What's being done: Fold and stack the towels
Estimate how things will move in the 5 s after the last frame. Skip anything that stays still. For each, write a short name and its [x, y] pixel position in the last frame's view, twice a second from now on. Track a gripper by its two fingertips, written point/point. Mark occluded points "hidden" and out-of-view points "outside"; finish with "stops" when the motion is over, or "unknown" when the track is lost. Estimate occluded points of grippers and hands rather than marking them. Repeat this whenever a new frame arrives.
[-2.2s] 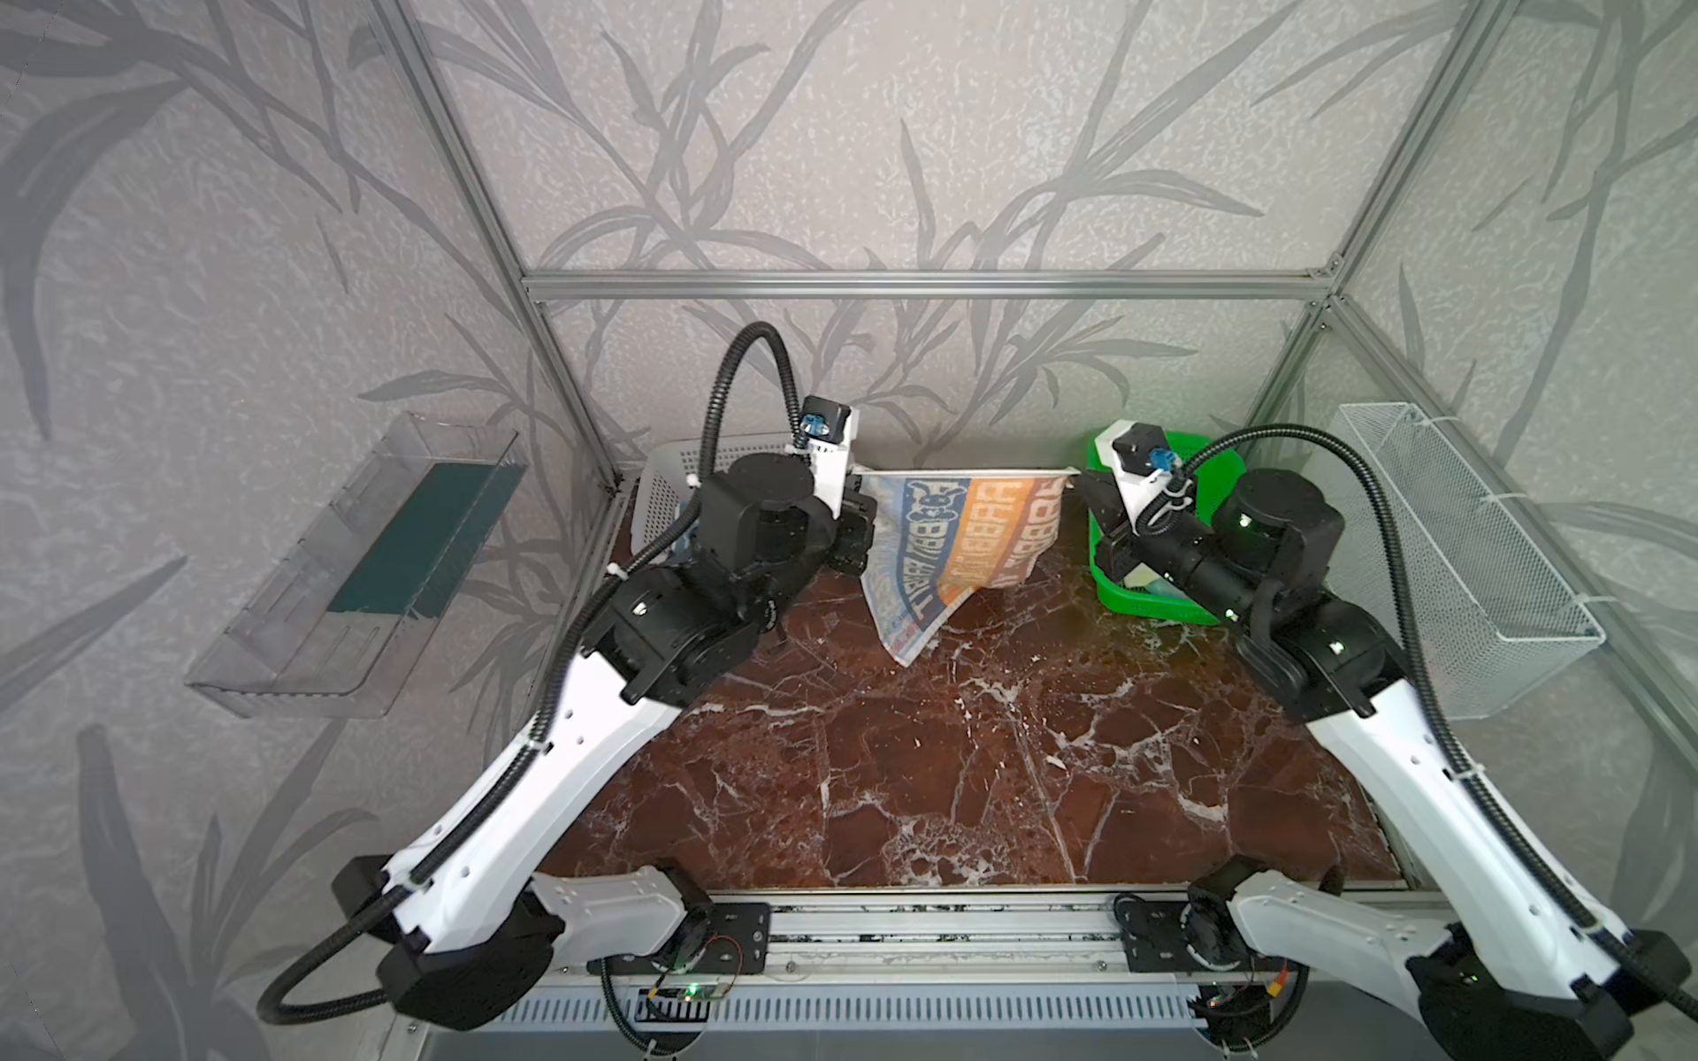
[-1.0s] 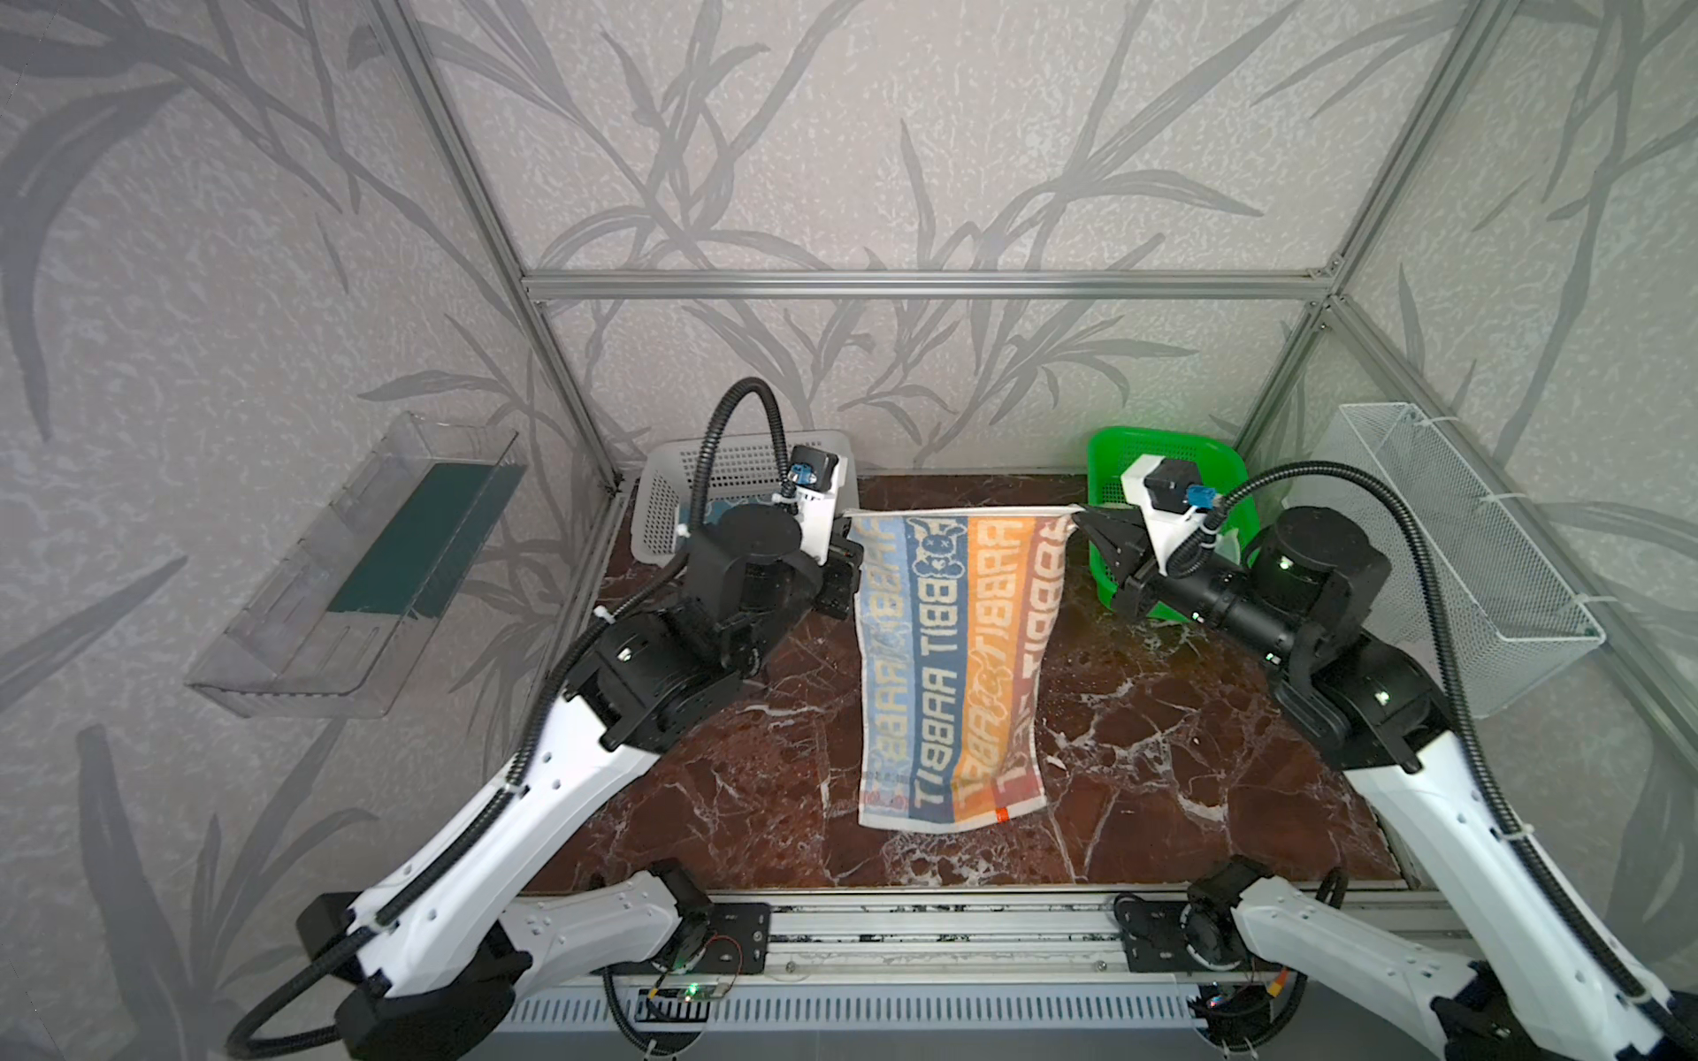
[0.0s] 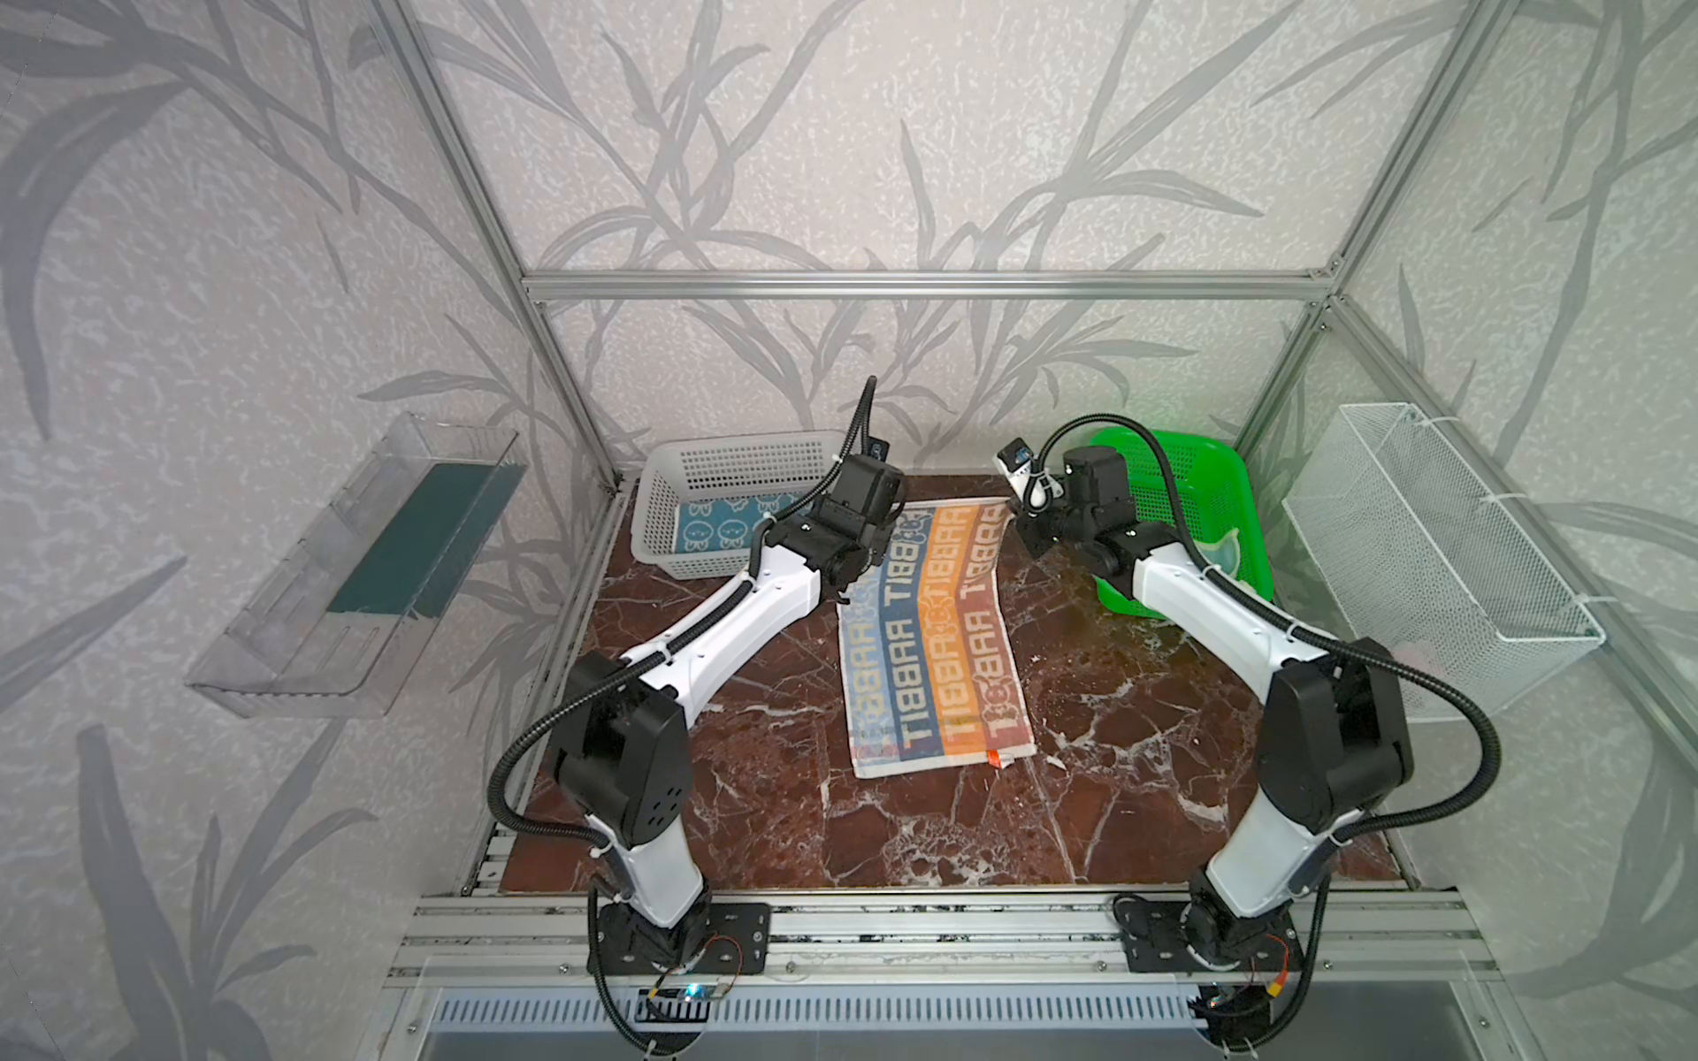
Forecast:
striped RABBIT towel: [934, 639] [935, 660] [936, 680] [938, 692] stops
robot's left gripper: [848, 513]/[849, 514] [842, 555]/[843, 556] [852, 612]/[853, 612] [853, 664]/[854, 664] [865, 706]/[866, 706] [864, 727]/[864, 727] [858, 728]/[859, 729] [857, 718]/[858, 719] [859, 753]/[860, 753] [859, 764]/[863, 765] [823, 752]/[883, 777]
robot's right gripper: [1012, 502]/[1013, 501] [1002, 568]/[1003, 566] [1010, 611]/[1011, 610] [1019, 651]/[1019, 650] [1033, 683]/[1033, 682] [1032, 720]/[1032, 719] [1031, 721]/[1031, 720] [1032, 719]/[1032, 718] [1030, 748]/[1030, 747] [1028, 769]/[1028, 749] [1025, 780]/[1029, 709]

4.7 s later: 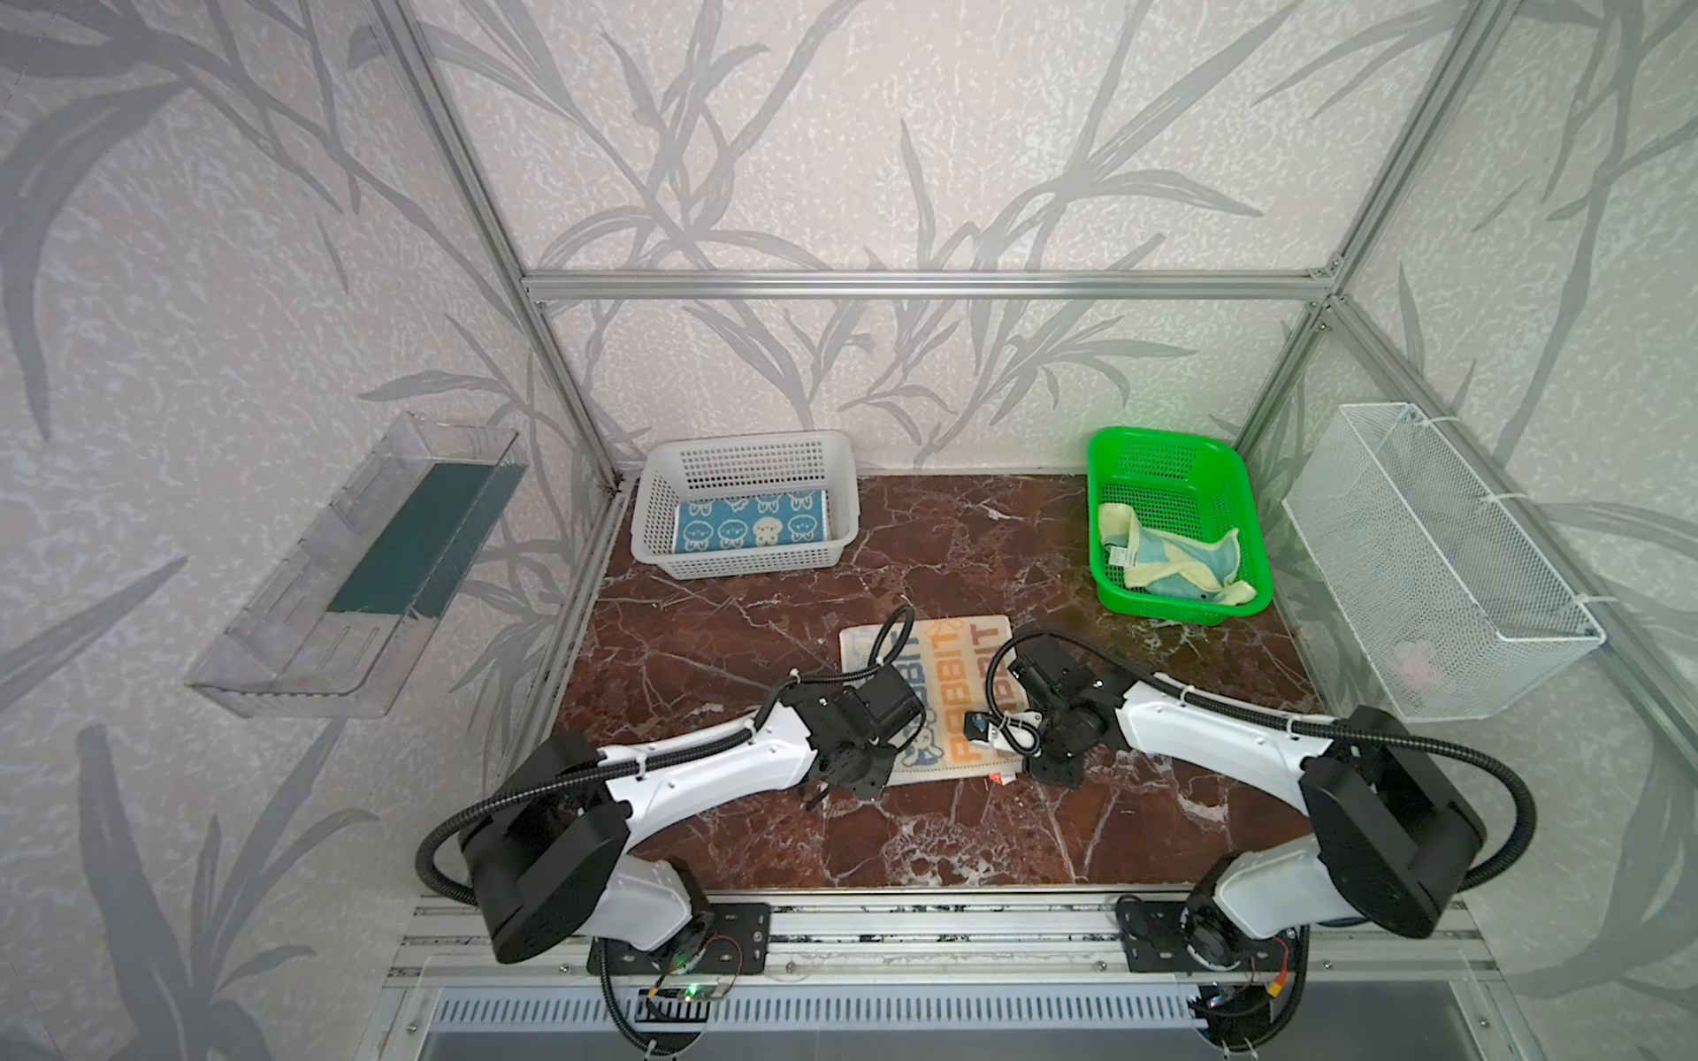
robot's left gripper: [846, 763]/[874, 775] [808, 734]/[875, 755] [781, 672]/[843, 676] [812, 630]/[854, 634] [826, 619]/[862, 623] [832, 627]/[863, 632] [832, 629]/[856, 634] [837, 632]/[854, 635] stops
robot's right gripper: [1030, 776]/[1031, 747] [1014, 748]/[1029, 678] [1003, 648]/[1042, 597] [1006, 612]/[1036, 574] [998, 615]/[1013, 589] [999, 626]/[1007, 610] [999, 625]/[1006, 609] [993, 609]/[999, 595] [997, 627]/[1003, 613] stops

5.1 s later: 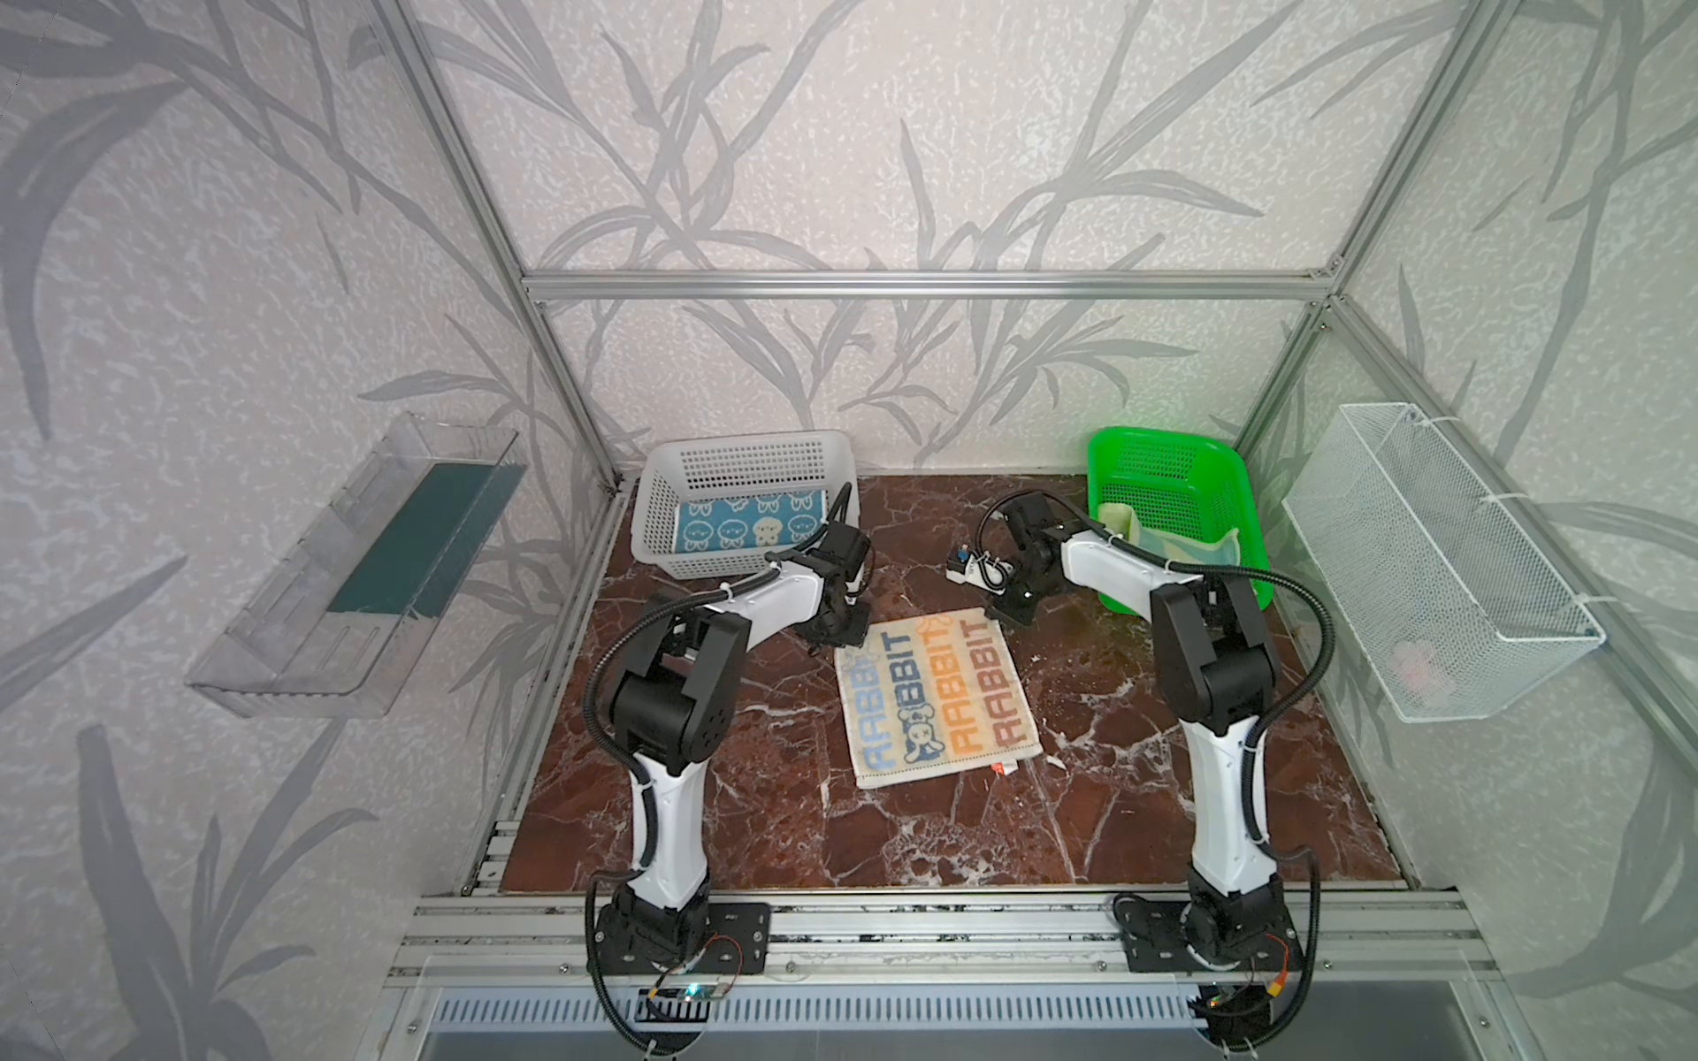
robot's left gripper: [841, 635]/[842, 635] [830, 607]/[831, 607] [826, 596]/[827, 596] [829, 624]/[830, 624] [845, 663]/[846, 663] [837, 669]/[838, 670] [838, 695]/[839, 696] [839, 714]/[840, 714] [825, 722]/[854, 731] [801, 698]/[864, 709] [800, 720]/[862, 715]
robot's right gripper: [989, 615]/[989, 614] [980, 597]/[980, 596] [981, 594]/[981, 593] [989, 626]/[989, 625] [999, 636]/[999, 635] [1007, 667]/[1007, 666] [1013, 696]/[1013, 695] [1008, 726]/[1008, 724] [1006, 741]/[1011, 712] [1000, 711]/[1011, 681] [956, 699]/[975, 681]

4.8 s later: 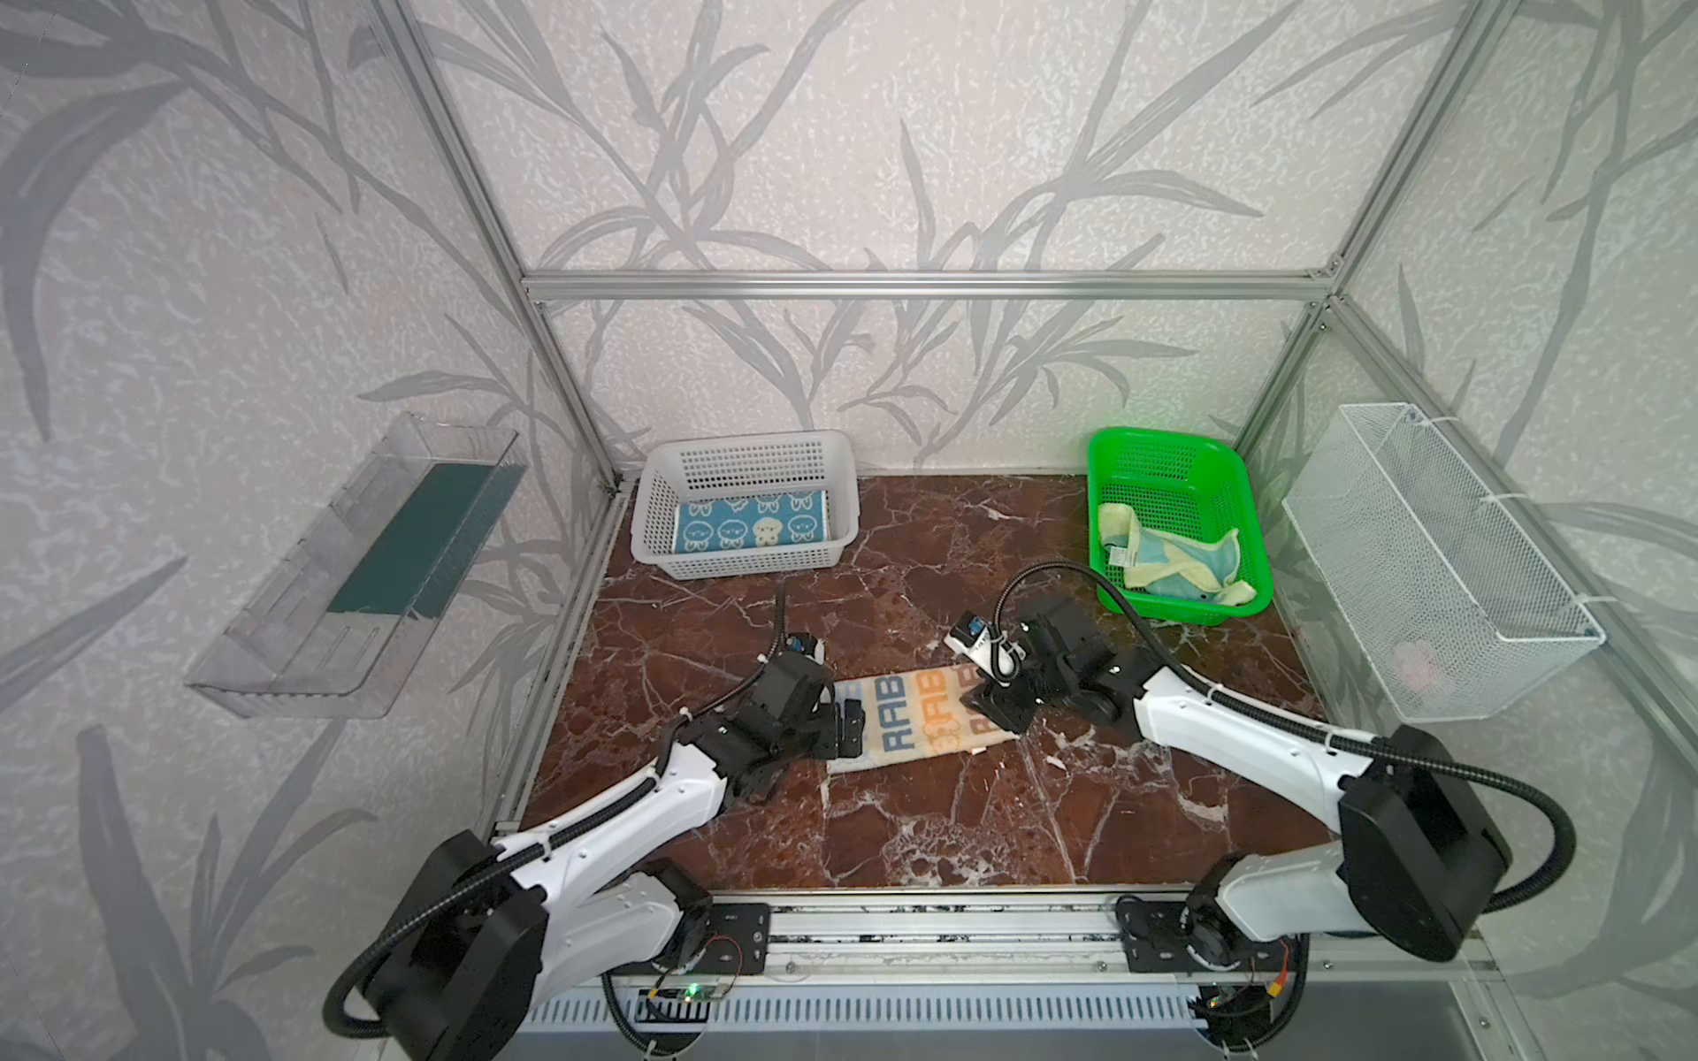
striped RABBIT towel: [918, 716] [918, 716] [915, 715] [912, 713] [910, 711] [907, 690] [918, 607] [899, 536] [844, 504] [807, 488] [780, 515]
robot's left gripper: [798, 716]/[861, 717] [810, 719]/[868, 710] [826, 712]/[874, 700] [843, 705]/[884, 691] [865, 704]/[867, 704] [868, 666]/[870, 666] [878, 569]/[880, 569] [870, 495]/[872, 495] [818, 473]/[820, 472] [764, 468]/[766, 468] [753, 496]/[754, 496]
robot's right gripper: [964, 700]/[980, 674] [930, 718]/[947, 703] [916, 719]/[931, 710] [914, 717]/[928, 709] [911, 714]/[924, 706] [937, 696]/[959, 686] [984, 684]/[1009, 672] [973, 693]/[996, 679] [964, 706]/[986, 692] [946, 709]/[967, 694] [922, 709]/[943, 692]

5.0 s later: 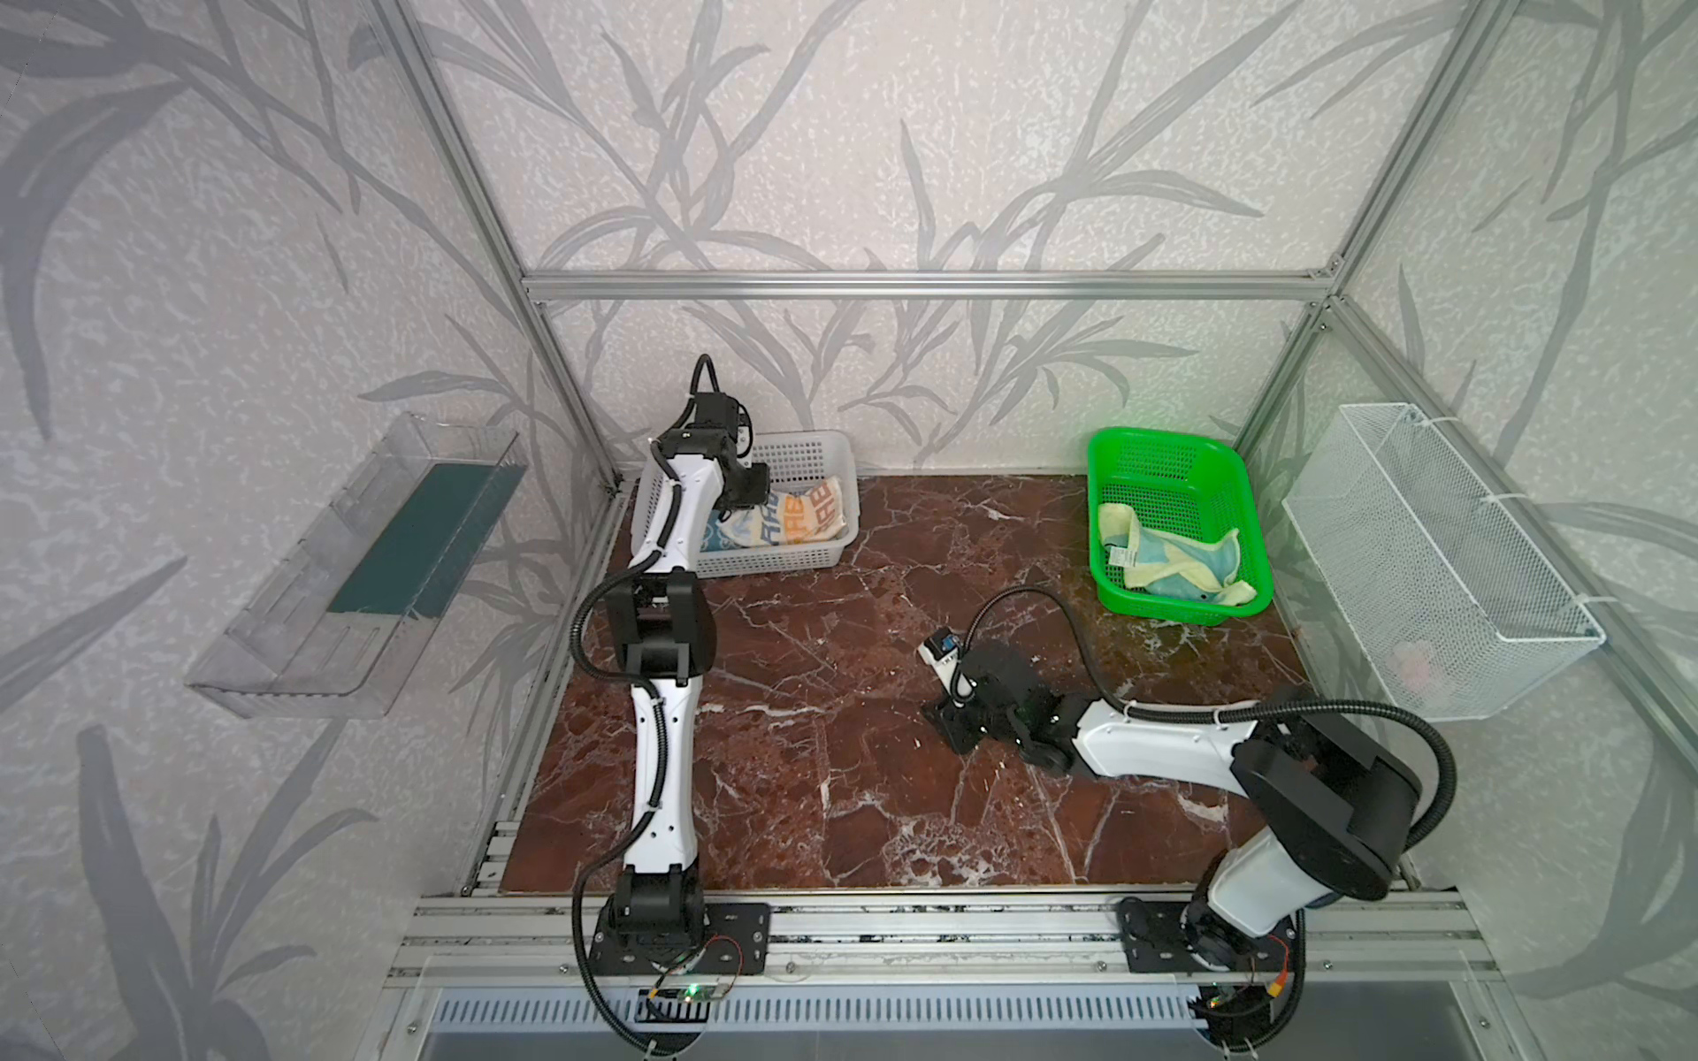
striped RABBIT towel: [780, 515] [777, 515] [766, 515] [751, 515] stops
robot's left gripper: [753, 496]/[754, 496] [738, 498]/[740, 498] [727, 484]/[729, 484] [708, 484]/[716, 484] [674, 486]/[729, 491] [656, 435]/[721, 442] [762, 514]/[824, 524] [828, 584]/[888, 601] [859, 596]/[918, 617] stops
robot's right gripper: [922, 709]/[943, 692] [912, 712]/[932, 694] [906, 719]/[925, 701] [899, 719]/[918, 701] [894, 721]/[913, 701] [900, 709]/[923, 687] [920, 619]/[961, 586] [1066, 523]/[1130, 511] [1120, 543]/[1177, 542] [1119, 547]/[1167, 547] [1151, 544]/[1153, 544]

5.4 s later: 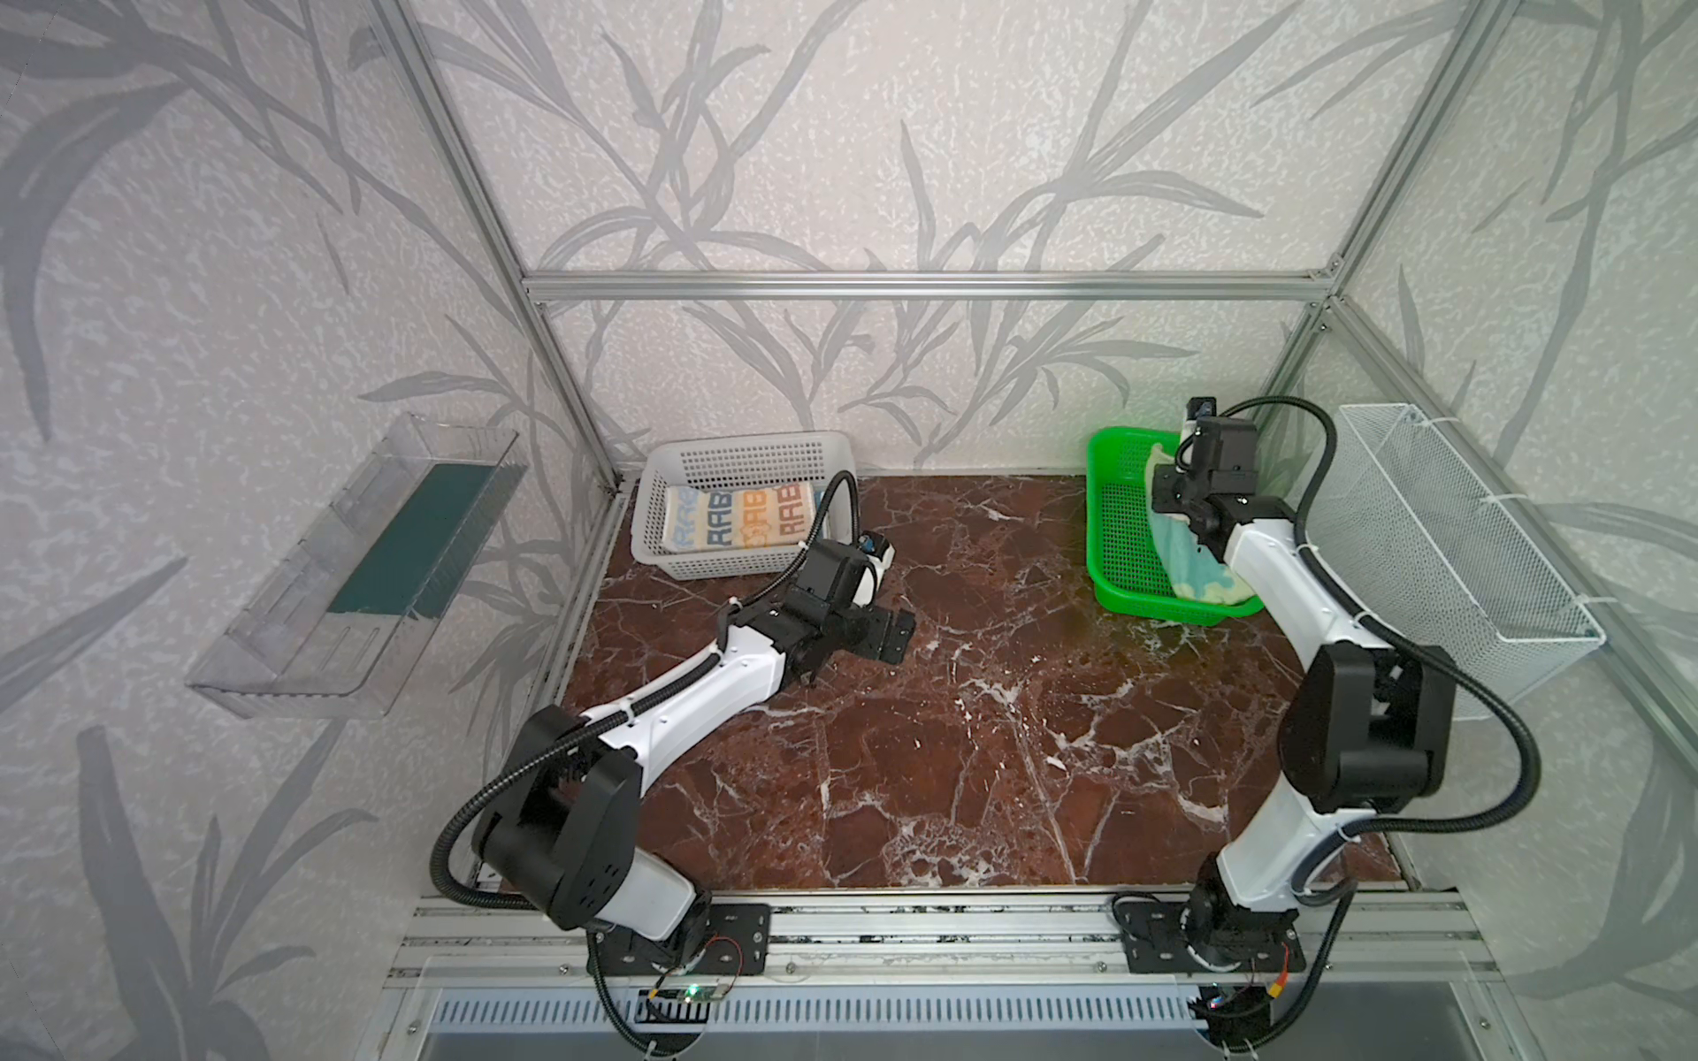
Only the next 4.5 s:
teal and yellow towel: [1191, 538] [1115, 563] [1039, 588] [963, 613] [952, 631] [952, 633] [952, 635] [952, 637] [945, 647] [934, 658]
robot's left gripper: [856, 607]/[915, 628] [854, 611]/[912, 634] [840, 612]/[900, 636] [826, 628]/[884, 662] [853, 613]/[903, 652] [877, 615]/[918, 652] [894, 623]/[929, 653] [905, 635]/[923, 650] [889, 638]/[890, 638] [863, 639]/[864, 639]
robot's right gripper: [1180, 473]/[1182, 473] [1096, 431]/[1098, 430] [990, 474]/[992, 473] [942, 542]/[943, 540] [945, 560]/[947, 558] [939, 562]/[940, 561] [933, 561]/[934, 560] [934, 559]/[935, 558] [938, 608]/[939, 607] [952, 675]/[967, 660]

